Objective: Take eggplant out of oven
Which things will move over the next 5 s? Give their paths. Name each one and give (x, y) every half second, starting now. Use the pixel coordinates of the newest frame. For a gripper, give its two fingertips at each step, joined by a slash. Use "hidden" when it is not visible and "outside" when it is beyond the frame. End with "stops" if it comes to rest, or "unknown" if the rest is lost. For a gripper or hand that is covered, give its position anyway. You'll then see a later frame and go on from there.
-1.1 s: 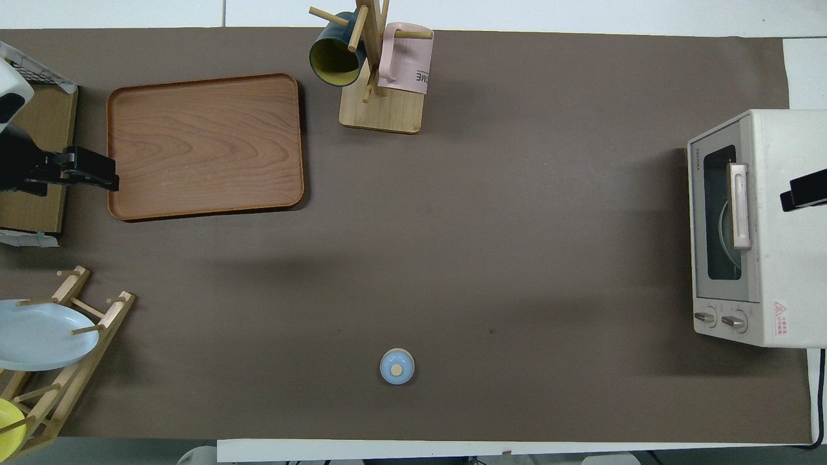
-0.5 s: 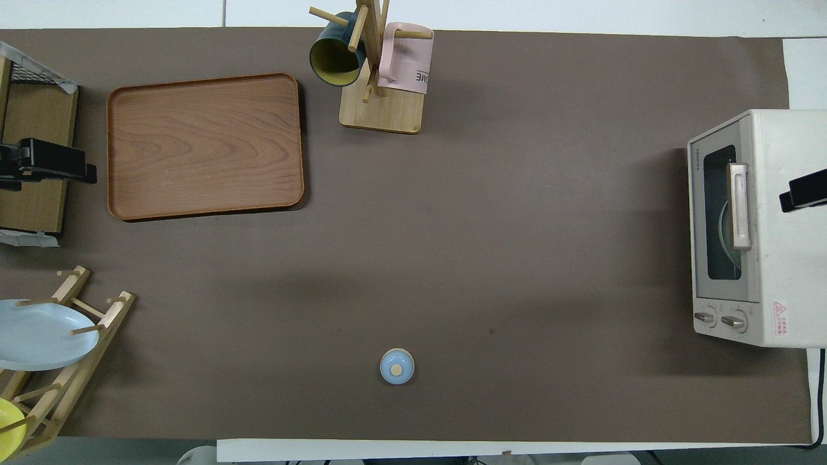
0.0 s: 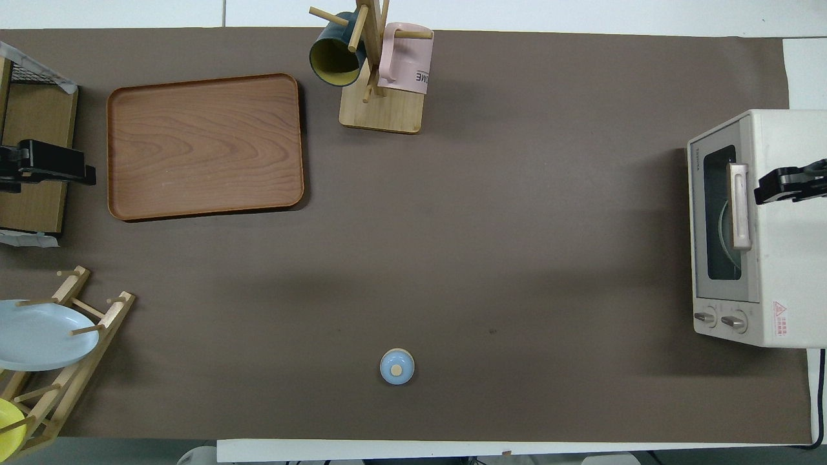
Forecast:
toaster oven door: (722, 209) (722, 209) (709, 210) (675, 214) (654, 218) stops
pale green plate: (733, 234) (733, 234) hidden (733, 234) (733, 234) (733, 234) (733, 234) hidden hidden (546, 223) (411, 240)
dark eggplant: hidden hidden hidden hidden hidden (733, 239) hidden hidden hidden (561, 216) (414, 242)
robot's left gripper: (87, 174)/(16, 182) (87, 175)/(16, 183) (87, 175)/(16, 183) (87, 175)/(16, 183) (87, 175)/(16, 183) (87, 175)/(16, 183) (87, 175)/(16, 183) (87, 175)/(16, 183) (69, 195)/outside (56, 199)/outside (110, 184)/(50, 201)
robot's right gripper: (799, 194)/(761, 196) (747, 206)/(746, 206) (728, 206)/(727, 207) (631, 203)/(630, 204) (598, 198)/(596, 198) (624, 204)/(594, 205) (667, 222)/(636, 224) (668, 230)/(644, 233) (651, 227)/(650, 228) (492, 225)/(491, 225) (364, 241)/(361, 241)

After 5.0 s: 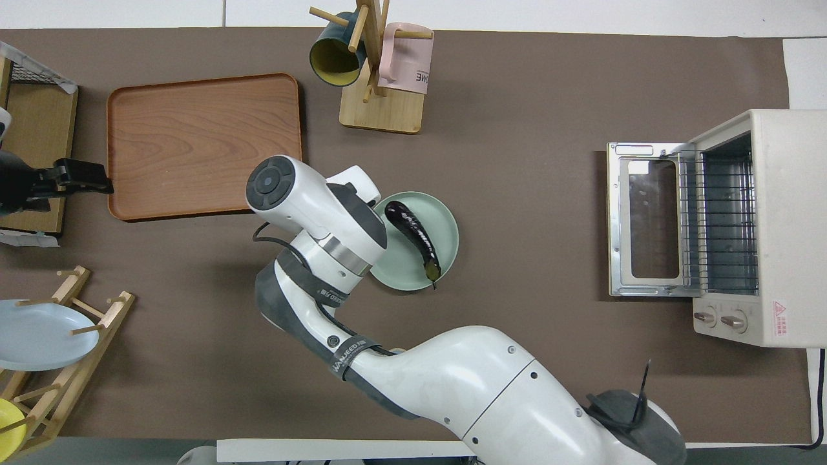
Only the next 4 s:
toaster oven door: (651, 220) (651, 220) (651, 220) (651, 220) (651, 220) (658, 217) (688, 212) (722, 209) (722, 209)
dark eggplant: (415, 240) (396, 271) (391, 272) (384, 272) (384, 269) (289, 211) (191, 144) (205, 140) (195, 141)
robot's left gripper: (105, 185)/(45, 202) (188, 179)/(135, 192) (331, 195)/(282, 206) (411, 239)/(367, 242) (399, 239)/(377, 241) (274, 154)/(251, 160) (205, 101)/(171, 107) (133, 119)/(75, 132) unknown
robot's right gripper: (365, 240)/(364, 240) (393, 203)/(362, 198) (590, 183)/(571, 183) (596, 212)/(594, 212) (595, 221)/(593, 221) (603, 222)/(601, 222) (683, 203)/(680, 204) (816, 208)/(768, 211) unknown

